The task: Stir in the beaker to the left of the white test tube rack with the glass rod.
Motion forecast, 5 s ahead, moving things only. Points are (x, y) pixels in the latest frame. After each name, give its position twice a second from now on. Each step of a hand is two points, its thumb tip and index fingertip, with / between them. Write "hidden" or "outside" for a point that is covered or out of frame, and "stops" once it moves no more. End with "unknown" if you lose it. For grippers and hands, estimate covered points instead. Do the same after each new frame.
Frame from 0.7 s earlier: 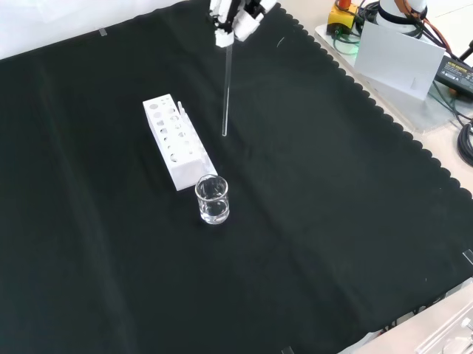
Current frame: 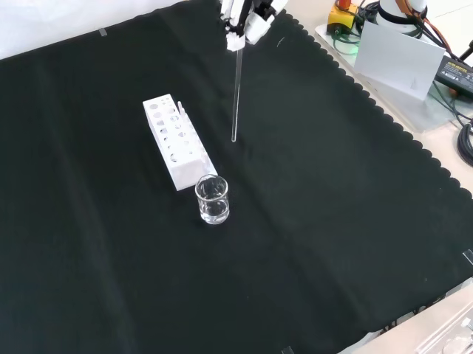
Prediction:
glass rod: (237, 88) (230, 103) (223, 117) (210, 131) (198, 144) (202, 151) (214, 166) (220, 175) (207, 170) (194, 164) (199, 168)
white robot hand: (245, 38)/(236, 46) (236, 54)/(228, 62) (227, 70)/(219, 79) (211, 86)/(203, 95) (197, 99)/(189, 108) (200, 108)/(192, 118) (214, 128)/(207, 139) (222, 140)/(215, 150) (205, 134)/(198, 144) (187, 128)/(180, 138) (195, 131)/(188, 141)

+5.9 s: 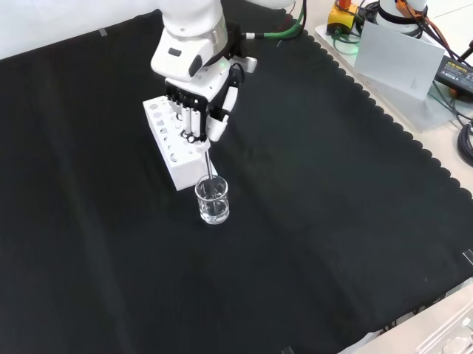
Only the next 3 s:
glass rod: (210, 173) (213, 170) (216, 166) (215, 174) (202, 181) (201, 170) (215, 171)
white robot hand: (209, 137)/(202, 148) (213, 133)/(206, 143) (217, 128)/(210, 139) (216, 138)/(209, 148) (202, 144)/(195, 154) (200, 132)/(193, 142) (216, 134)/(209, 145)

